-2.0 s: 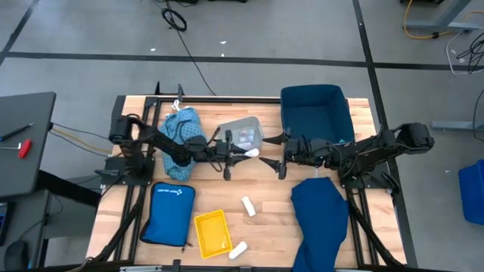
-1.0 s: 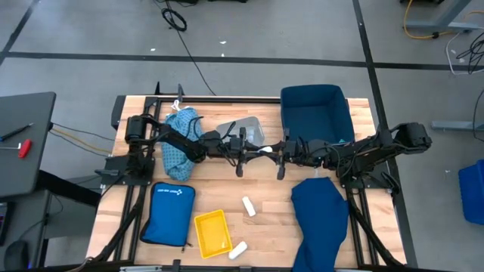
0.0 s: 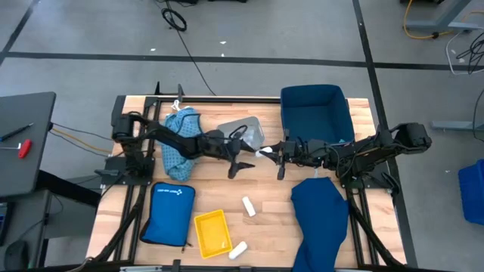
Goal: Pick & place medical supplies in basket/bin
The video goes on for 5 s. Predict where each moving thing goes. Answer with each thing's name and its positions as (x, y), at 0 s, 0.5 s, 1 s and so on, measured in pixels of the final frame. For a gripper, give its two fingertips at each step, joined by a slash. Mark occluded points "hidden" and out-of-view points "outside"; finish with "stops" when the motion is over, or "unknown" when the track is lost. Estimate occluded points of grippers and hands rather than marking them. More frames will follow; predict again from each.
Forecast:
white gauze roll: (264, 152) (272, 137) (287, 124) (300, 116) (298, 122) (295, 128) (293, 133) stops
robot's left gripper: (256, 152)/(255, 166) (239, 149)/(239, 164) (236, 150)/(236, 166) (236, 150)/(236, 165) (236, 150)/(236, 166) (236, 150)/(236, 166) (236, 150)/(236, 166) (236, 151)/(236, 167) (236, 152)/(236, 168) (234, 135)/(236, 150) (226, 109)/(231, 123)
robot's right gripper: (259, 151)/(260, 149) (263, 137)/(264, 135) (284, 110)/(286, 109) (298, 111)/(300, 110) (300, 118)/(302, 116) (294, 115)/(302, 111) (292, 113)/(301, 108) (290, 112)/(298, 107) (293, 116)/(301, 110) (297, 117)/(303, 111) (300, 125)/(305, 118)

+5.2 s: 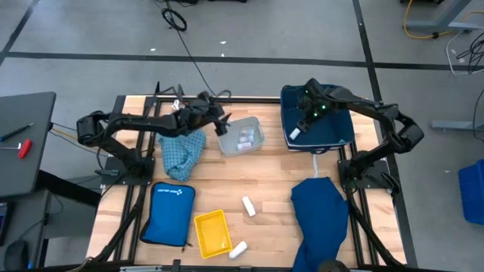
white gauze roll: (295, 134) (295, 134) (295, 134) (295, 134) hidden (297, 110) (283, 116) (265, 133) (262, 124) (268, 97) (263, 102)
robot's left gripper: (224, 100)/(231, 113) (220, 95)/(229, 106) (224, 101)/(233, 113) (226, 102)/(234, 115) (227, 103)/(234, 115) (228, 104)/(236, 116) (242, 113)/(244, 127) (244, 126)/(244, 140) (234, 103)/(238, 117) (213, 75)/(220, 85) (211, 74)/(219, 84)
robot's right gripper: (299, 128)/(305, 123) (296, 132)/(301, 126) (297, 130)/(298, 121) (298, 136)/(297, 128) (300, 129)/(300, 128) (303, 121)/(304, 120) (285, 112)/(285, 111) (265, 145)/(265, 143) (263, 126)/(263, 125) (268, 95)/(268, 94) (265, 101)/(265, 100)

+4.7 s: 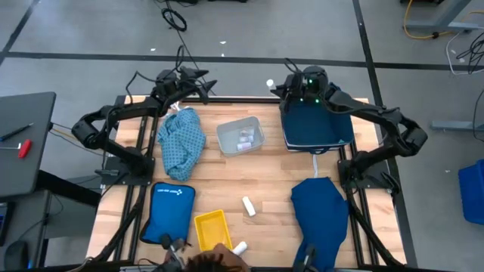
white gauze roll: (271, 86) (258, 113) (247, 147) (238, 144) (237, 143) (237, 141) (236, 141) (236, 142) (235, 144) (223, 175) (215, 201)
robot's left gripper: (209, 72)/(217, 81) (216, 78)/(222, 89) (223, 88)/(226, 99) (232, 123)/(228, 135) (233, 135)/(229, 150) (241, 132)/(237, 147) (240, 137)/(239, 142) (240, 138)/(240, 141) (240, 146)/(239, 148) (222, 179)/(220, 181) (218, 204)/(216, 205)
robot's right gripper: (271, 91)/(271, 90) (258, 117)/(258, 116) (248, 150)/(247, 149) (239, 147)/(239, 146) (237, 146)/(237, 145) (236, 144)/(236, 143) (236, 144)/(236, 143) (237, 146)/(237, 140) (240, 149)/(242, 137) (247, 163)/(246, 153) (249, 164)/(249, 154)

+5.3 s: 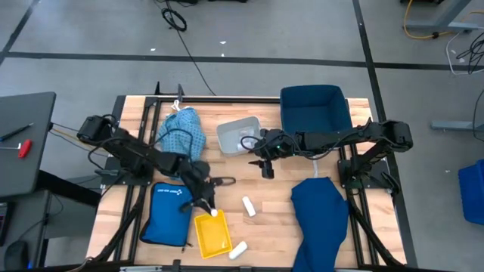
white gauze roll: (213, 212) (211, 221) (210, 228) (212, 231) stops
robot's left gripper: (215, 213)/(213, 215) (212, 225)/(210, 226) (211, 228)/(209, 230) (216, 226)/(208, 234) (222, 218)/(215, 228) (237, 190)/(234, 203) (228, 161)/(231, 174) (213, 150)/(217, 163) stops
robot's right gripper: (249, 163)/(249, 153) (250, 163)/(250, 153) (250, 163)/(250, 153) (252, 164)/(253, 155) (253, 178)/(253, 167) (250, 201)/(250, 187) (249, 208)/(252, 195) (247, 210)/(250, 197) (243, 213)/(245, 200) (245, 205)/(245, 203) (237, 201)/(237, 200)

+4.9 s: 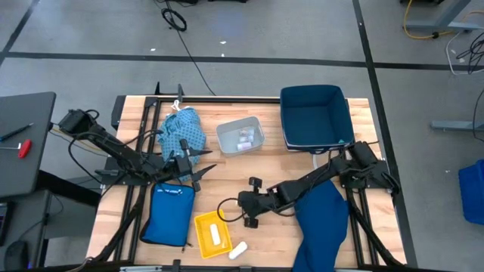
white gauze roll: hidden (229, 189) (219, 177) (217, 174) (216, 173) (219, 172) (222, 174) (223, 184) (213, 201) (205, 219) (206, 227)
robot's left gripper: (213, 152)/(217, 164) (216, 161)/(217, 175) (221, 171)/(220, 185) (224, 165)/(222, 179) (229, 166)/(227, 178) (230, 171)/(230, 174) (233, 172)/(233, 175) (231, 183)/(230, 186) (218, 200)/(217, 203) (207, 220)/(205, 222) (208, 231)/(206, 233)
robot's right gripper: (239, 203)/(240, 202) (226, 190)/(226, 188) (216, 178)/(217, 176) (215, 175)/(215, 173) (215, 175)/(215, 173) (215, 174)/(215, 173) (215, 177)/(217, 161) (226, 184)/(228, 168) (247, 187)/(248, 174) (252, 190)/(252, 178) (251, 193)/(251, 180)

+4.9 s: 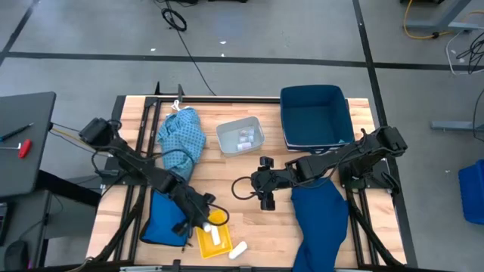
white gauze roll: (206, 226) (206, 230) (207, 234) (207, 237) stops
white gauze roll: (237, 250) (237, 250) (237, 250) (237, 250) (237, 250) (237, 250) (237, 251) (240, 251) (236, 236) (231, 217) (228, 203)
robot's left gripper: (207, 228)/(205, 230) (208, 231)/(203, 236) (213, 228)/(206, 236) (227, 208)/(222, 217) (232, 192)/(229, 202) (232, 191)/(229, 202) (232, 191)/(229, 202) (232, 191)/(229, 202) (232, 191)/(229, 202) (239, 193)/(235, 205) (241, 187)/(239, 198)
robot's right gripper: (251, 192)/(251, 180) (252, 195)/(252, 183) (251, 215)/(249, 202) (248, 244)/(243, 232) (247, 252)/(243, 240) (245, 254)/(240, 242) (245, 254)/(240, 243) (244, 250)/(244, 249) (249, 238)/(248, 237) (242, 211)/(242, 211) (234, 196)/(235, 195)

